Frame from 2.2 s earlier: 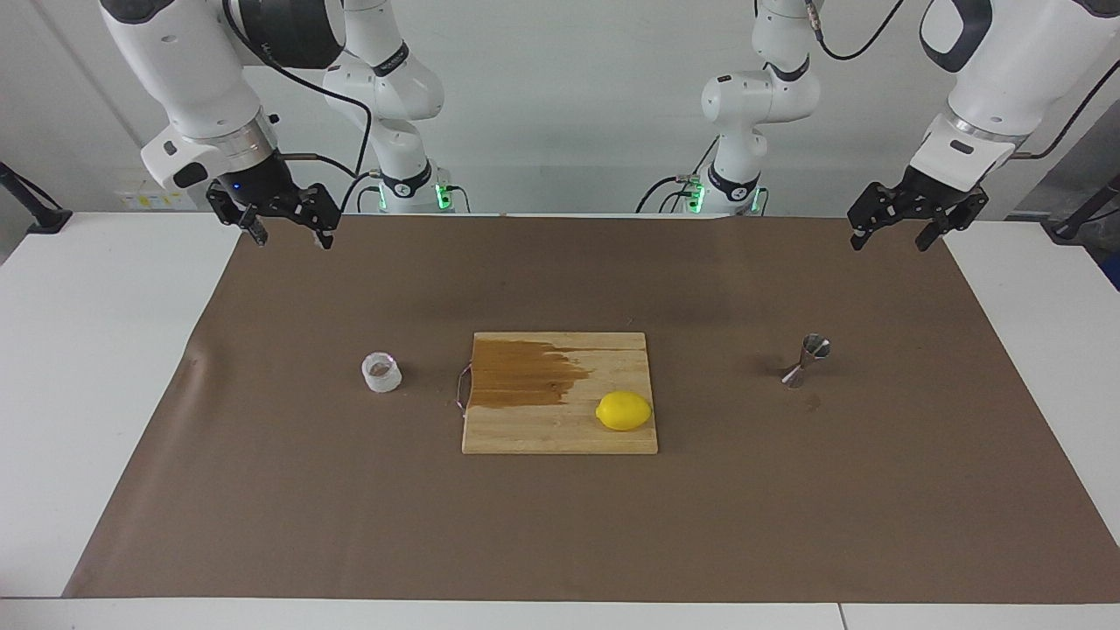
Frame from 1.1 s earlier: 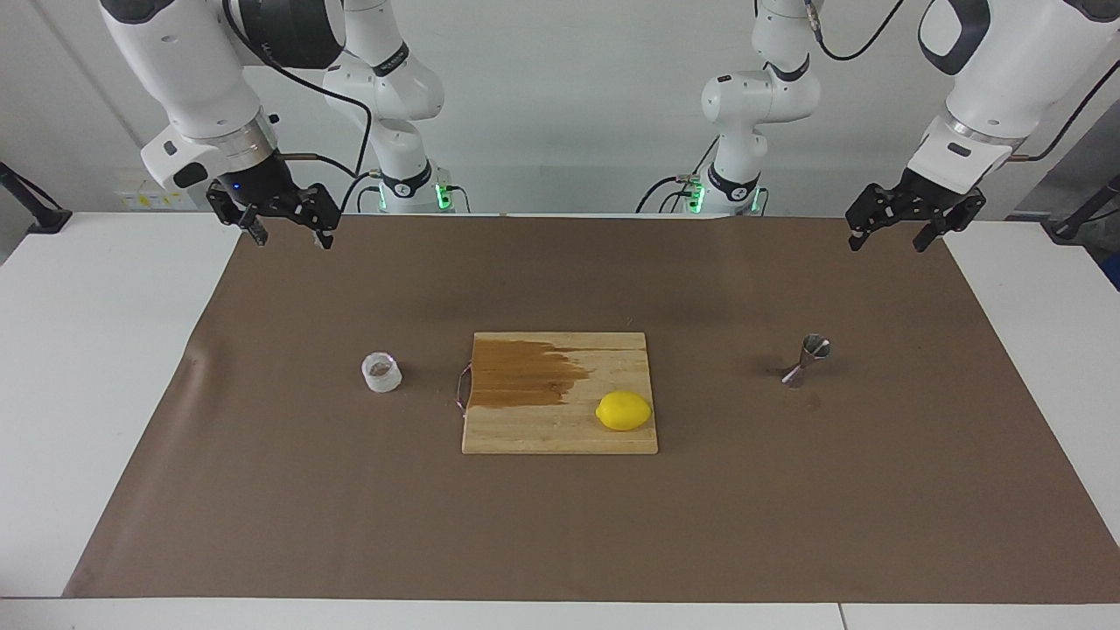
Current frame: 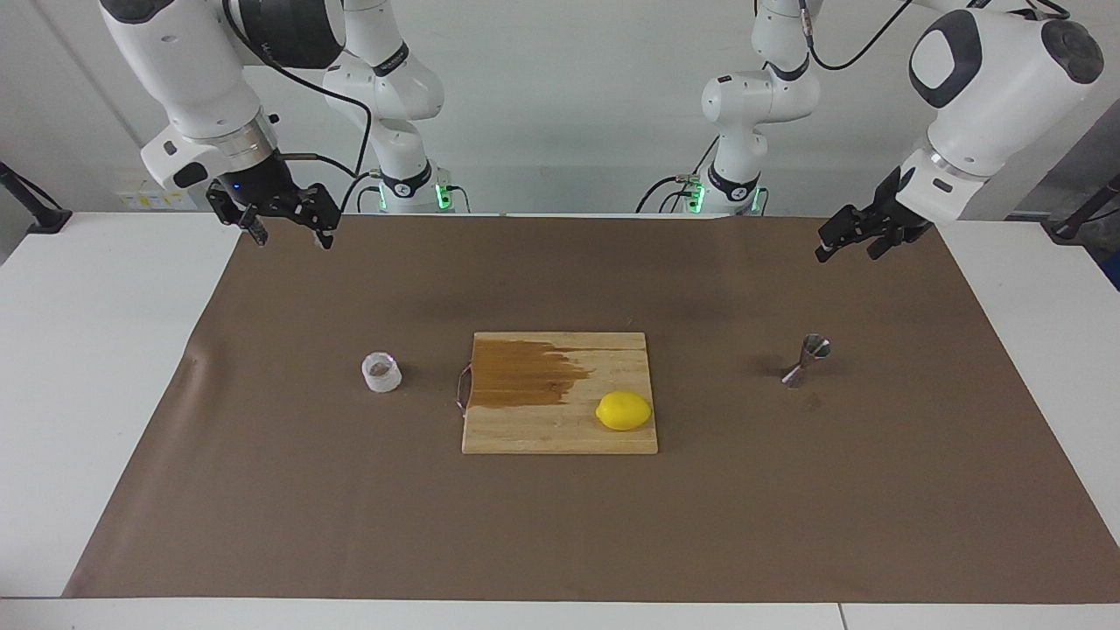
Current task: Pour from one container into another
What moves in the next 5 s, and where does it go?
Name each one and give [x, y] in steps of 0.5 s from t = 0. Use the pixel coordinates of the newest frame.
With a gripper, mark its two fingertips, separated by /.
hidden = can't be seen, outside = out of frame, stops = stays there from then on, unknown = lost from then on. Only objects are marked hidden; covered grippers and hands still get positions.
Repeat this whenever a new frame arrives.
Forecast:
robot's left gripper: [824, 257]/[871, 254] [829, 286]/[865, 278] [827, 305]/[854, 296] [825, 312]/[844, 302] [828, 315]/[843, 300] [838, 335]/[849, 314] [833, 339]/[840, 316] [841, 358]/[836, 322] [824, 362]/[817, 324] [820, 365]/[811, 324] [816, 365]/[807, 323]

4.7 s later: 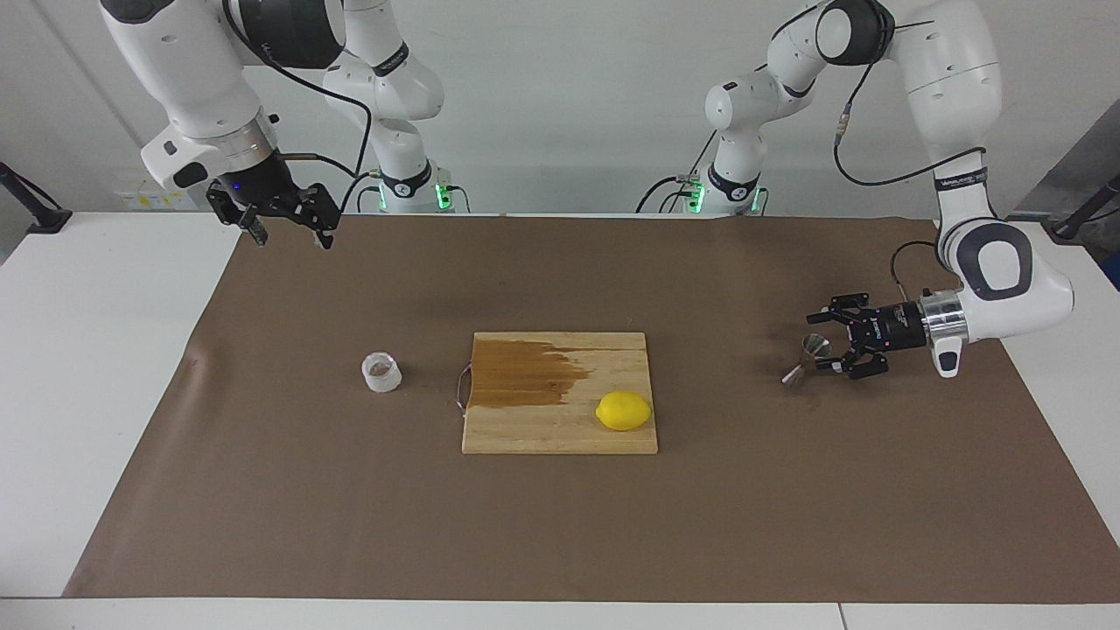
metal jigger: [805, 360] [805, 360] [805, 360] [804, 360] [803, 359] [802, 357] [793, 354] [780, 349] [749, 339] [708, 334] [666, 331]
robot's left gripper: [819, 365]/[810, 324] [815, 365]/[805, 323] [815, 366]/[805, 324] [811, 364]/[803, 329] [806, 359]/[801, 335] [804, 358]/[799, 336] [795, 356]/[791, 336] [778, 352]/[775, 334] [743, 338]/[743, 322] [690, 320]/[693, 306] [643, 316]/[646, 302]

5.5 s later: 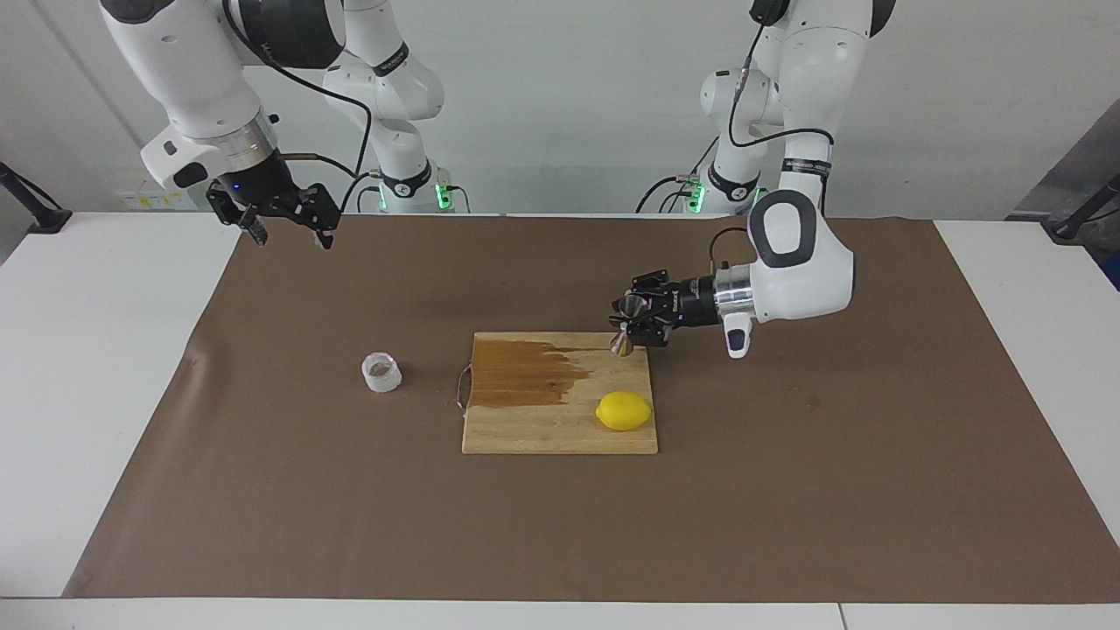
metal jigger: [625, 327] [586, 334] [554, 343] [550, 359] stops
robot's left gripper: [609, 324]/[611, 309] [562, 330]/[562, 315] [539, 350]/[535, 335] [540, 368]/[533, 353] [537, 374]/[524, 347] [539, 378]/[521, 338] [516, 353]/[503, 311] [542, 321]/[547, 283] [602, 299]/[623, 266] [646, 298]/[682, 275] [679, 296]/[727, 283]
robot's right gripper: [266, 240]/[327, 244] [266, 240]/[327, 244] [266, 240]/[327, 244] [266, 240]/[327, 244] [266, 240]/[327, 244] [266, 240]/[327, 244] [266, 240]/[327, 244] [266, 240]/[327, 244] [266, 241]/[329, 236] [252, 274]/[306, 241] [293, 348]/[321, 303]

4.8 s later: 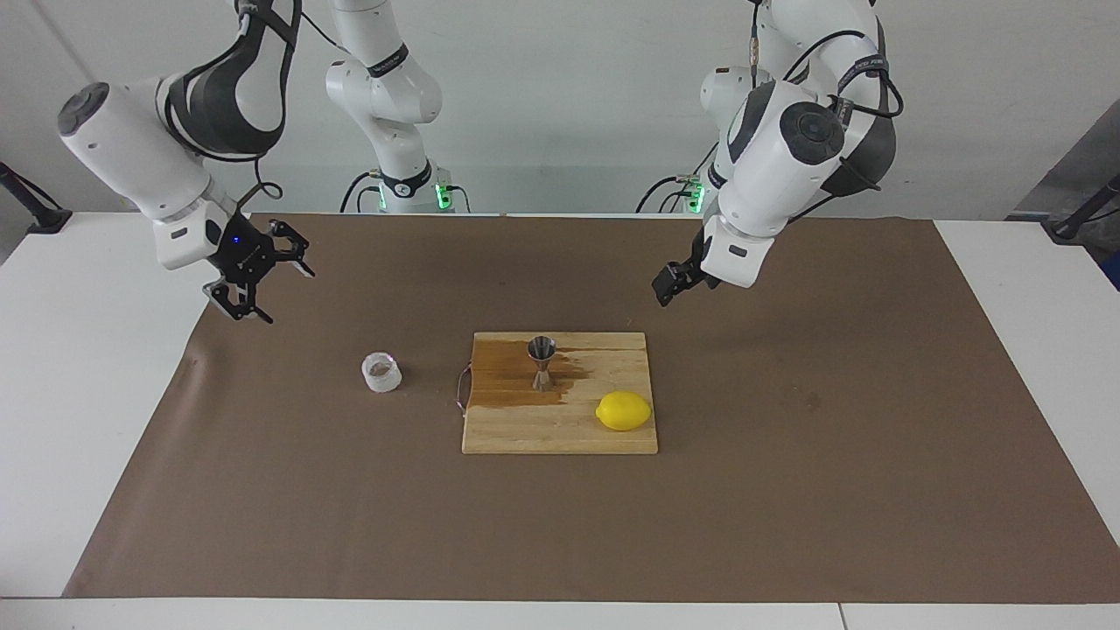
small translucent white cup: [381, 371] [381, 371] [381, 371] [382, 370] [384, 369] [398, 365] [446, 344] [482, 334] [505, 330] [513, 328] [515, 328]
robot's left gripper: [666, 301]/[710, 285] [721, 273]/[776, 267] [800, 264]/[857, 261] [826, 252]/[882, 248] [846, 246]/[907, 245] stops
robot's right gripper: [272, 320]/[310, 278] [321, 373]/[341, 329] [354, 381]/[370, 338] [377, 395]/[388, 353] [390, 391]/[396, 362] [402, 389]/[409, 365] [447, 365]/[457, 340] [479, 357]/[490, 333] [492, 352]/[503, 330] stops

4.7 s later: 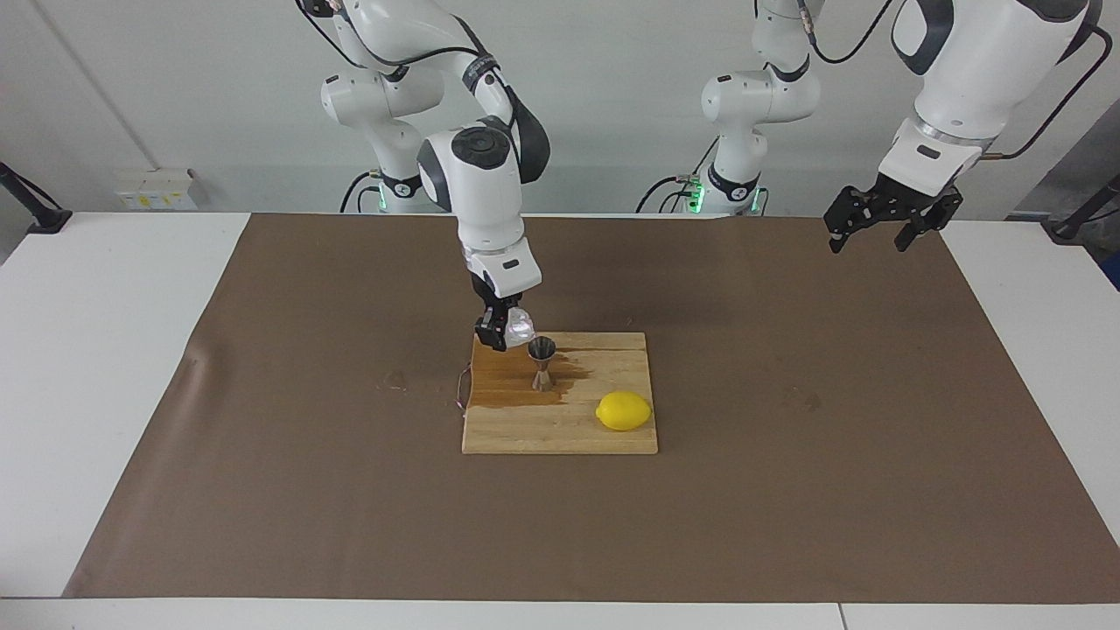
small translucent white cup: [516, 327] [514, 329] [513, 329] [518, 329] [518, 329] [522, 332] [526, 333] [500, 340] [443, 349] [394, 357] [386, 363]
robot's right gripper: [500, 349]/[510, 329] [497, 351]/[506, 331] [495, 353]/[504, 332] [501, 351]/[508, 331] [502, 353]/[510, 333] [506, 354]/[514, 334] [514, 355]/[522, 334] [493, 363]/[500, 340] [429, 379]/[435, 356] [395, 378]/[401, 357] [391, 385]/[397, 364]

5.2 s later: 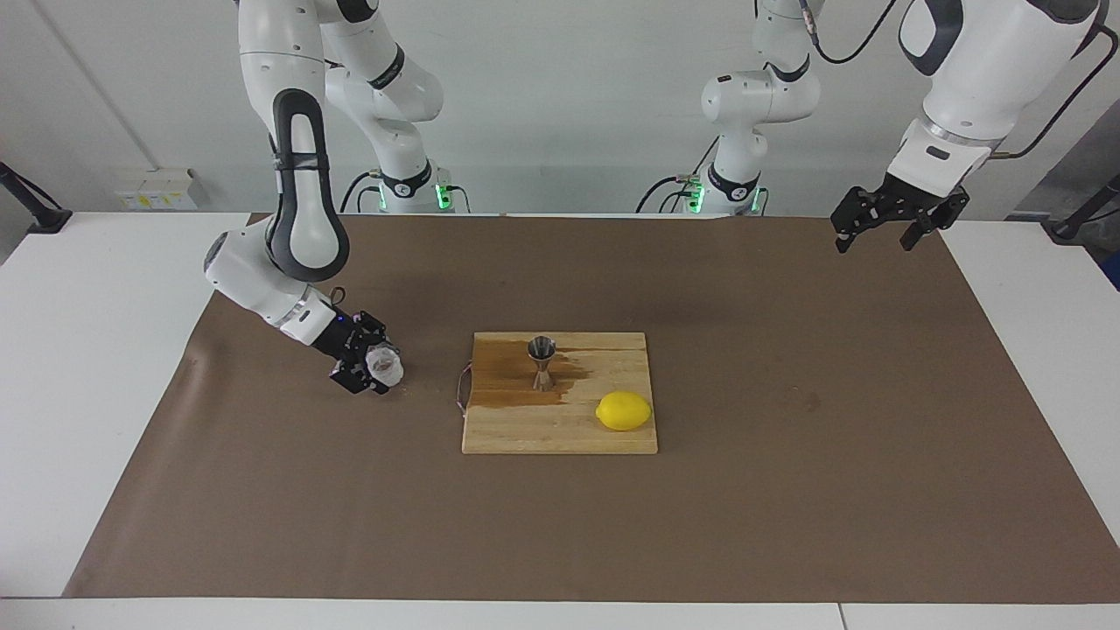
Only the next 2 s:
robot's right gripper: [388, 390]/[397, 358] [376, 369]/[393, 328] [368, 348]/[402, 312] [339, 303]/[391, 289] [304, 226]/[365, 226]

